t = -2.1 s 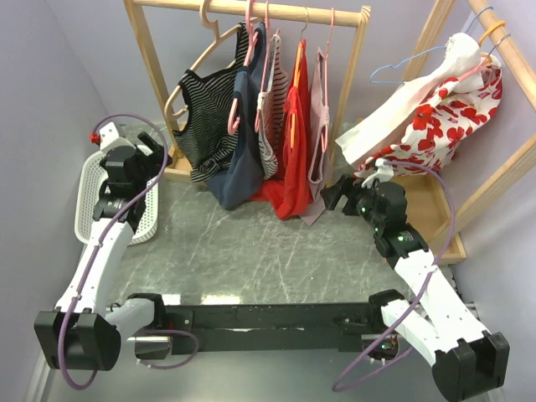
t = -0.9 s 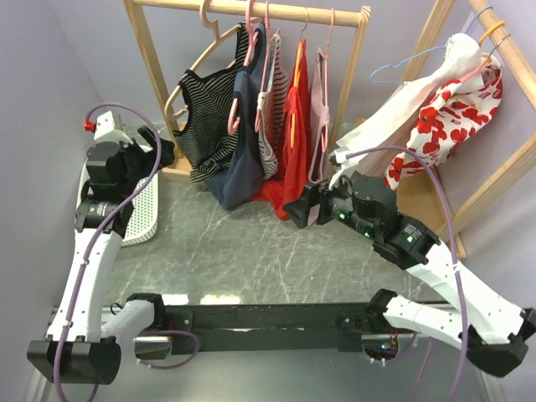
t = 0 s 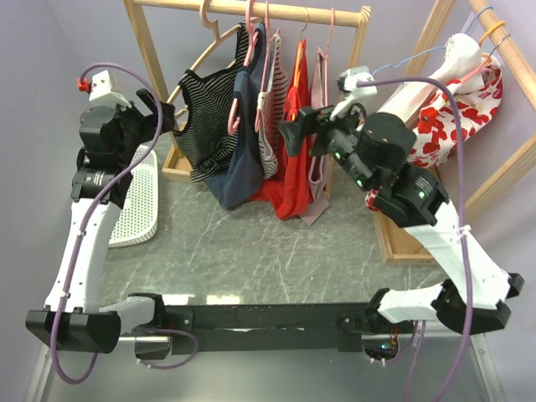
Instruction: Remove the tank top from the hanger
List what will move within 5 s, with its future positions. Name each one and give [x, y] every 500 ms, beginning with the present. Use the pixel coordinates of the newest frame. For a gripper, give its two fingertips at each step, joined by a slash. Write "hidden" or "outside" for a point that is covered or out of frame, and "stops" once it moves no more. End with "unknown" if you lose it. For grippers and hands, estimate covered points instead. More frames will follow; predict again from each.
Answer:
robot's left gripper: [144, 117]/[172, 107] [172, 89]/[198, 87] [171, 86]/[201, 84] [161, 85]/[192, 83] [175, 80]/[202, 84] [186, 83]/[197, 84] [181, 80]/[192, 81] [157, 70]/[171, 71] [159, 73]/[172, 74] [167, 79]/[195, 83] [167, 42]/[196, 50]
robot's right gripper: [281, 123]/[317, 113] [299, 95]/[337, 94] [301, 96]/[336, 93] [280, 115]/[311, 106] [279, 128]/[308, 119] [279, 128]/[308, 120] [278, 131]/[307, 123] [277, 132]/[305, 124] [276, 134]/[304, 127] [276, 137]/[304, 130] [276, 140]/[304, 133]

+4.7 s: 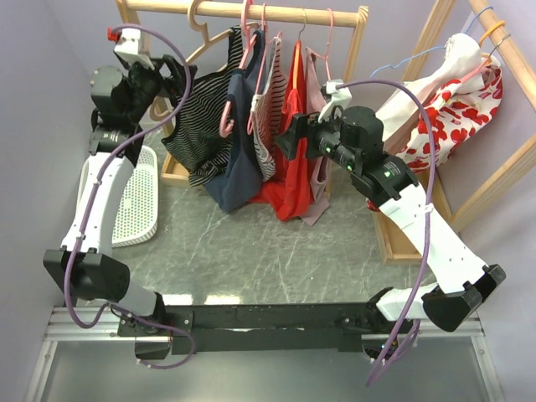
black and white striped tank top: [205, 119] [208, 115] [209, 113] [206, 113] [200, 114] [190, 122] [179, 134] [167, 163] [179, 194] [200, 222] [211, 228]
beige plastic hanger: [203, 61] [203, 58] [204, 57] [198, 56] [183, 57] [164, 71] [149, 93] [125, 112] [149, 149] [189, 188] [206, 188]
robot's left gripper: [164, 61]/[195, 67] [176, 51]/[201, 59] [190, 59]/[198, 62] [191, 61]/[192, 61] [179, 60]/[180, 60] [154, 80]/[155, 80] [144, 98]/[144, 98] [107, 121]/[107, 121] [159, 159]/[160, 160] [166, 200]/[166, 200] [187, 191]/[187, 192]
robot's right gripper: [276, 139]/[304, 131] [276, 141]/[304, 134] [276, 141]/[304, 134] [276, 141]/[304, 135] [275, 142]/[303, 135] [276, 141]/[303, 135] [276, 142]/[303, 135] [282, 141]/[309, 133] [292, 150]/[318, 139] [291, 155]/[317, 145] [298, 174]/[322, 164]

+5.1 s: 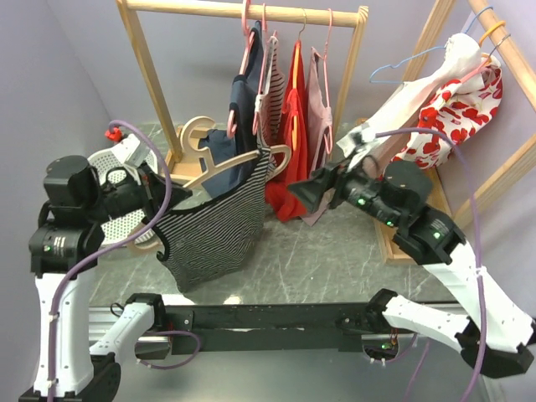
black and white striped tank top: [214, 229] [217, 232] [218, 234] [224, 229] [231, 222] [230, 225] [228, 229] [227, 234] [225, 237] [225, 239] [225, 242]
beige plastic hanger: [210, 187] [218, 190] [219, 195] [219, 193] [216, 191] [213, 196] [211, 201] [210, 204] [208, 207] [208, 210] [209, 204]
robot's left gripper: [191, 191]/[191, 191] [195, 196]/[195, 196] [197, 199]/[198, 200] [195, 195]/[195, 196] [191, 196]/[191, 197] [188, 198]/[188, 198] [187, 203]/[187, 203] [186, 205]/[186, 206] stops
robot's right gripper: [286, 184]/[308, 173] [261, 189]/[282, 180] [258, 179]/[270, 174] [279, 167]/[279, 167] [298, 160]/[298, 160] [299, 167]/[299, 167] [293, 176]/[293, 176] [287, 182]/[287, 182] [280, 188]/[280, 188] [274, 199]/[274, 199] [289, 199]/[289, 199]

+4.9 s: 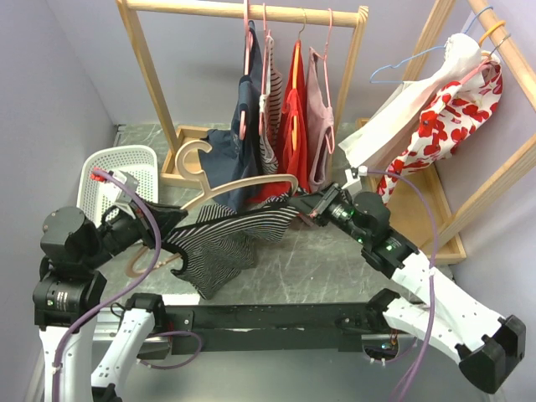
black and white striped tank top: [228, 240] [213, 247] [209, 246] [205, 248] [203, 250] [204, 251] [206, 251] [206, 253] [202, 261] [199, 266] [199, 266]
beige plastic hanger: [210, 211] [206, 174] [208, 176] [212, 187] [212, 198] [214, 201] [216, 198] [220, 191] [223, 186] [246, 181] [315, 166]
robot's left gripper: [183, 207]/[183, 207] [176, 187]/[176, 187] [177, 183]/[178, 183] [185, 189]/[186, 189] [190, 201]/[191, 201] [190, 205]/[190, 206] [194, 205]/[194, 206] [195, 201]/[195, 202] [197, 202]/[197, 203] [169, 180]/[194, 191] [180, 191]/[203, 199]
robot's right gripper: [289, 200]/[289, 200] [273, 213]/[273, 213] [261, 220]/[261, 220] [278, 225]/[301, 222] [258, 176]/[281, 172] [233, 180]/[253, 180] [222, 175]/[239, 180] [221, 171]/[229, 176] [220, 164]/[222, 166] [232, 170]/[235, 171] [300, 149]/[304, 151]

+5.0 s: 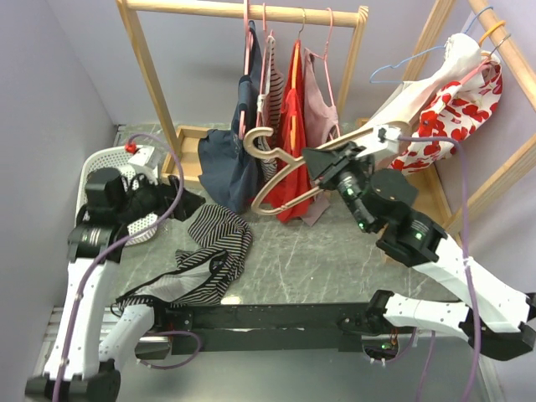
black and white striped tank top: [199, 266] [199, 266] [199, 266] [199, 266] [201, 236] [182, 191] [99, 164] [107, 165] [116, 169] [112, 171] [96, 172]
beige plastic hanger: [317, 166] [330, 165] [331, 166] [332, 168] [331, 169] [324, 169] [317, 167] [315, 163] [315, 162] [313, 161] [311, 160]
robot's left gripper: [181, 192]/[204, 199] [218, 222]/[239, 229] [216, 242]/[241, 246] [232, 255]/[233, 255] [219, 197]/[219, 197] [146, 125]/[146, 125] [48, 82]/[48, 82] [64, 99]/[64, 99] [69, 133]/[69, 133] [50, 138]/[50, 138] [46, 125]/[46, 125]
robot's right gripper: [304, 149]/[308, 150] [316, 148]/[320, 149] [317, 150]/[321, 151] [318, 152]/[322, 153] [319, 153]/[323, 154] [309, 154]/[313, 155] [304, 151]/[308, 152] [302, 148]/[306, 149] [301, 148]/[305, 148] stops

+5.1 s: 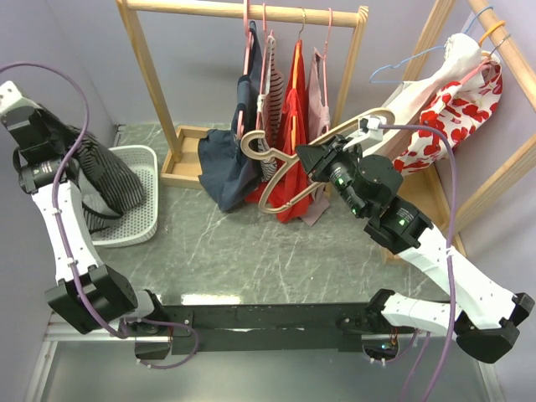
black and white striped tank top: [94, 172] [117, 182] [122, 192] stops
beige plastic hanger: [311, 160] [309, 160] [307, 161] [301, 159] [292, 147] [288, 144] [281, 148] [277, 151] [262, 142] [225, 119] [132, 105]
robot's left gripper: [62, 125]/[62, 125] [112, 152]/[112, 152] [118, 180]/[118, 180] [93, 172]/[119, 155] [165, 162]/[188, 161] [201, 181]/[216, 195] [227, 193]/[237, 209] [237, 191]/[239, 193] [231, 192]/[231, 193] [198, 184]/[199, 184] [148, 177]/[149, 177]
robot's right gripper: [298, 146]/[302, 146] [296, 146]/[300, 147] [295, 147]/[299, 147] [286, 153]/[289, 153] [280, 134]/[283, 134] [283, 128]/[285, 129] [273, 131]/[275, 133] [272, 132]/[275, 133] [268, 135]/[278, 141] [278, 138]/[292, 144] [281, 139]/[297, 144]

